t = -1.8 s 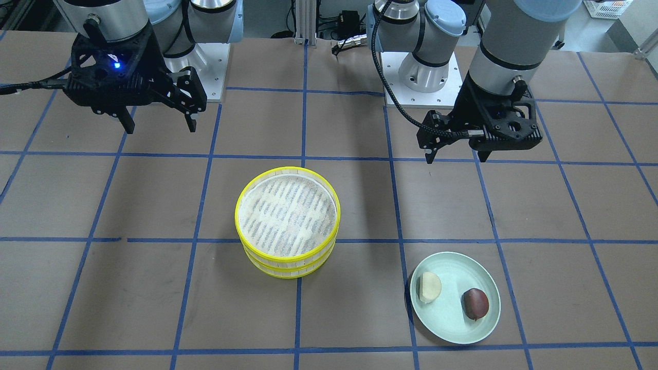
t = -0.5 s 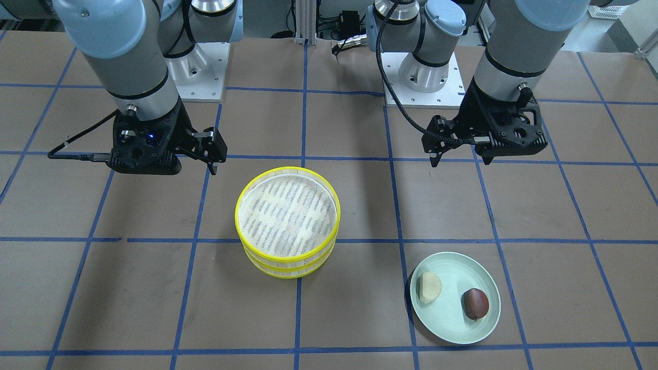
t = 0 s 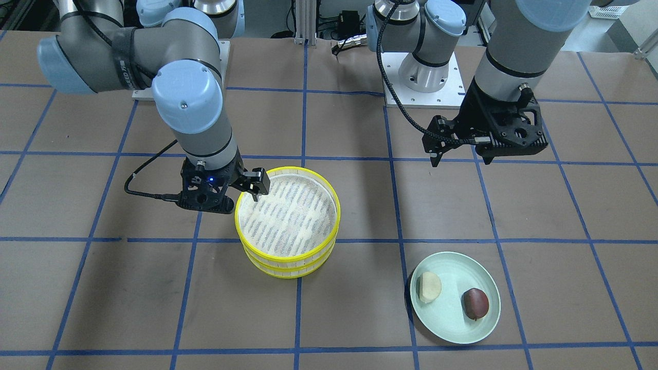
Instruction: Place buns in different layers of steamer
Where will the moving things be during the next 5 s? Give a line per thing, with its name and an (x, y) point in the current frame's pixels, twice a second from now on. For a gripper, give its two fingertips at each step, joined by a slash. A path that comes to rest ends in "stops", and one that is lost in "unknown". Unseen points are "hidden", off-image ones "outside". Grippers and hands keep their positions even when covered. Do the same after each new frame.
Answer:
yellow-rimmed steamer layer: (288, 218) (288, 218) (287, 213) (286, 208) (225, 204) (162, 200) (131, 198) stops
white bun: (430, 287) (430, 287) (430, 287) (430, 287) hidden hidden hidden hidden hidden hidden (395, 270)
robot's left gripper: (482, 162)/(434, 165) (480, 163)/(433, 166) (477, 176)/(430, 177) (480, 233)/(433, 231) (483, 282)/(438, 276) (463, 305)/(426, 298) (452, 306)/(419, 300) (449, 300)/(418, 294) (437, 296)/(429, 295) (438, 292)/(433, 292) (385, 271)/(381, 271)
robot's right gripper: (254, 196)/(212, 191) (256, 207)/(219, 203) (242, 207)/(236, 206) (226, 199)/(222, 198) (141, 204)/(137, 204) (75, 209)/(70, 210) stops

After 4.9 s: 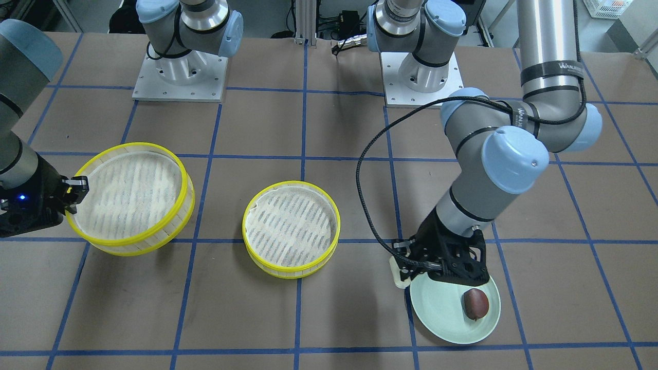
yellow-rimmed steamer layer: (131, 198) (131, 199) (132, 199) (133, 199) (147, 202) (198, 205) (253, 208) (287, 212) (290, 217) stops
white bun: (399, 271) (362, 260) (325, 248) (289, 237) (278, 237) hidden hidden hidden hidden hidden hidden
robot's left gripper: (393, 274)/(389, 273) (325, 249)/(322, 248) (302, 235)/(299, 234) (306, 234)/(291, 230) (326, 237)/(287, 228) (395, 251)/(350, 240) (489, 261)/(440, 250) (501, 282)/(456, 274) (497, 298)/(457, 295) (496, 300)/(458, 301) (489, 302)/(453, 303)
robot's right gripper: (72, 209)/(68, 210) (73, 209)/(68, 210) (73, 209)/(69, 210) (74, 209)/(70, 210) (89, 209)/(85, 210) (144, 209)/(140, 209) (209, 201)/(205, 201) (237, 205)/(234, 204) (238, 210)/(235, 210) stops

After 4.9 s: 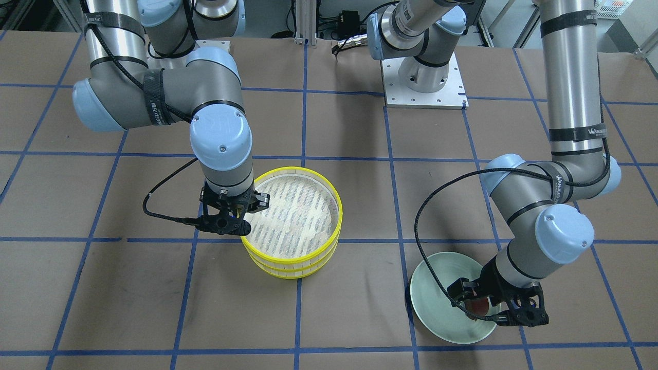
brown bun: (475, 303) (474, 304) (462, 302) (444, 298) (427, 294) (390, 275) (340, 247) (297, 222) (295, 215) stops
robot's left gripper: (490, 302)/(454, 303) (482, 304)/(449, 304) (473, 306)/(454, 305) (471, 307)/(463, 307) (449, 296)/(443, 296) (378, 272)/(373, 272) (308, 236)/(303, 235) (304, 219)/(292, 217) (341, 213)/(300, 206) (394, 212)/(349, 207) (474, 191)/(425, 189)
robot's right gripper: (240, 212)/(236, 212) (242, 212)/(238, 211) (243, 211)/(239, 211) (250, 209)/(228, 206) (243, 177)/(196, 170) (237, 127)/(186, 123) (208, 130)/(153, 126) (187, 131)/(131, 126) (188, 124)/(131, 121) (189, 128)/(133, 125) (187, 129)/(130, 126)

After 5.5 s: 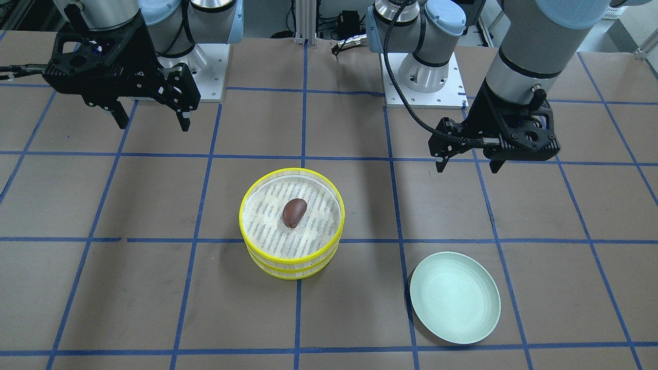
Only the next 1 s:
robot's left gripper: (488, 170)/(439, 169) (480, 156)/(432, 155) (466, 152)/(418, 150)

